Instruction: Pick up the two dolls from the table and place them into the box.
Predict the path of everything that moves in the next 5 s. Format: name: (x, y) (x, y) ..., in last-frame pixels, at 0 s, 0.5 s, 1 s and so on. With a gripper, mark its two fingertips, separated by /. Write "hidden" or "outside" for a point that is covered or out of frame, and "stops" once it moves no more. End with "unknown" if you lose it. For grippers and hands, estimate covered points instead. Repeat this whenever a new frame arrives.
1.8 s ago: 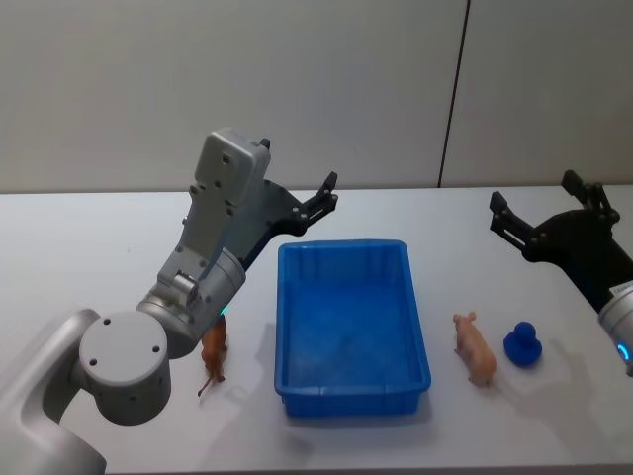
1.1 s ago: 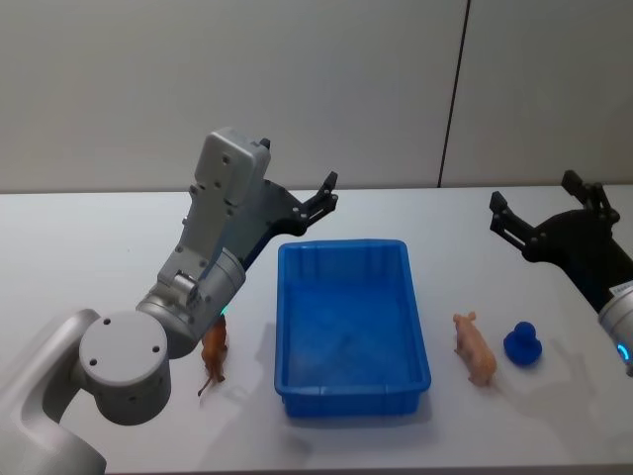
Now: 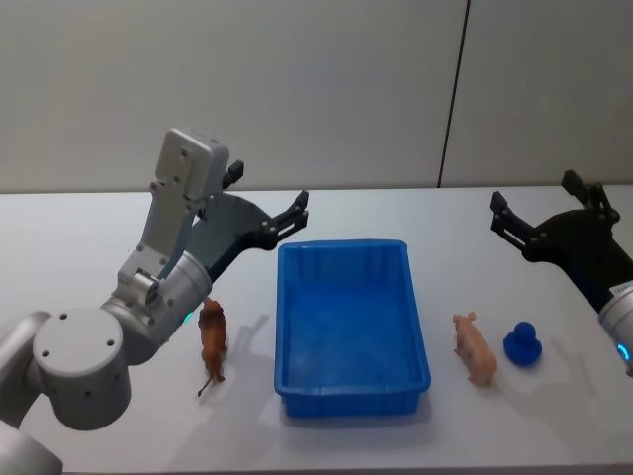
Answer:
brown toy lion: (213, 338) (213, 338) (213, 338) (213, 338) (213, 338) (213, 338) (213, 338) (212, 336) (216, 313) (225, 268) (247, 227)
robot's left gripper: (238, 167)/(299, 196) (218, 209)/(276, 231) (196, 244)/(254, 260) (184, 276)/(241, 287) (183, 297)/(239, 308) (185, 320)/(241, 329) (190, 338)/(241, 347) (199, 347)/(224, 352) (193, 335)/(211, 340) (199, 285)/(217, 292) (234, 236)/(250, 245)

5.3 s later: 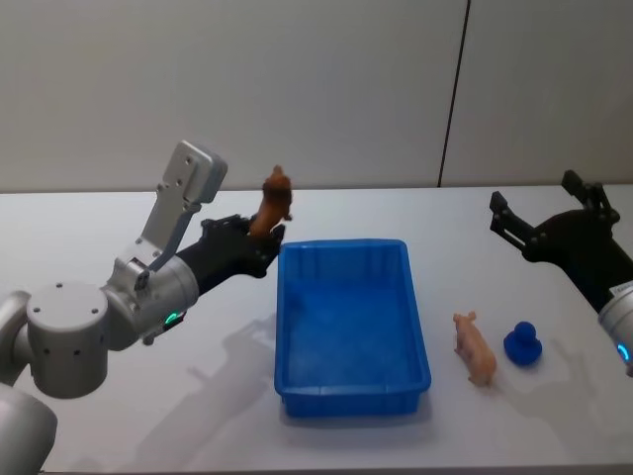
brown toy lion: (271, 207) (380, 293) (374, 293) stops
robot's left gripper: (260, 219)/(276, 229) (302, 197)/(328, 218) (319, 177)/(358, 219) (293, 160)/(335, 204) (245, 141)/(295, 184) (196, 125)/(252, 166) (179, 119)/(238, 159) (174, 116)/(233, 157) stops
robot's right gripper: (499, 200)/(567, 180) (499, 200)/(567, 180) (499, 200)/(567, 180) (499, 200)/(567, 179) (506, 211)/(573, 192) (521, 247)/(584, 233) (521, 283)/(580, 272) (510, 310)/(566, 301) (504, 326)/(559, 317) (509, 328)/(543, 322) (513, 322)/(527, 319)

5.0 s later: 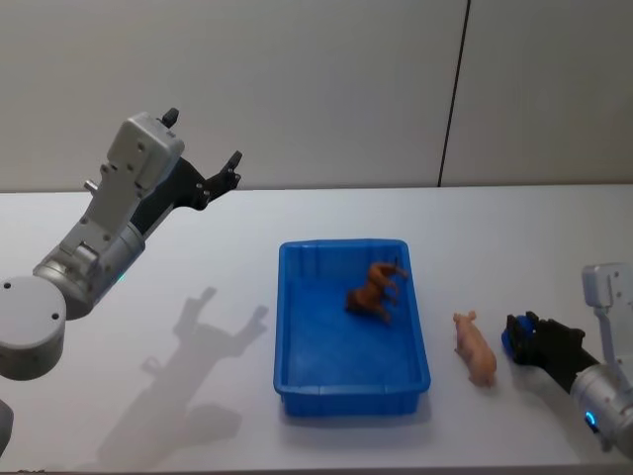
blue toy duck: (520, 338) (501, 297) (453, 263) (377, 284) (322, 321) (325, 299) stops
pink toy pig: (475, 349) (475, 349) (475, 349) (475, 349) (475, 349) (475, 349) (475, 349) (475, 349) (475, 349) (475, 349) (464, 324)
robot's right gripper: (513, 322)/(527, 319) (500, 279)/(510, 276) (449, 245)/(455, 242) (366, 250)/(378, 241) (341, 262)/(374, 241) (375, 272)/(427, 247) (432, 297)/(489, 280) (458, 336)/(515, 324) (459, 359)/(513, 348) (464, 358)/(499, 350) (463, 339)/(482, 333)

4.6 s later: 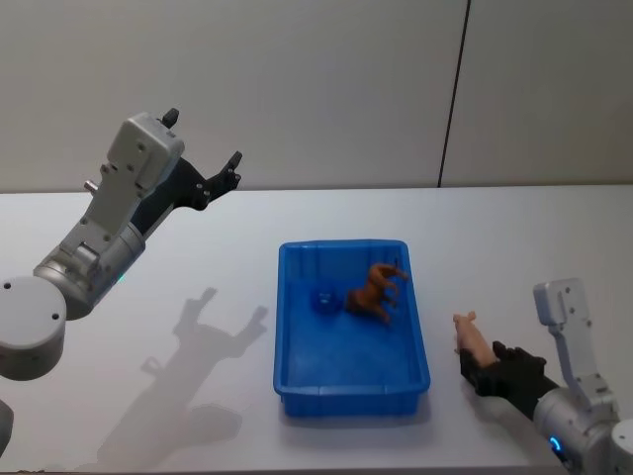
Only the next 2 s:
pink toy pig: (475, 349) (461, 318) (425, 284) (366, 312) (342, 341)
robot's right gripper: (466, 356)/(495, 349) (458, 330)/(477, 324) (421, 291)/(440, 282) (362, 277)/(394, 257) (366, 270)/(418, 242)

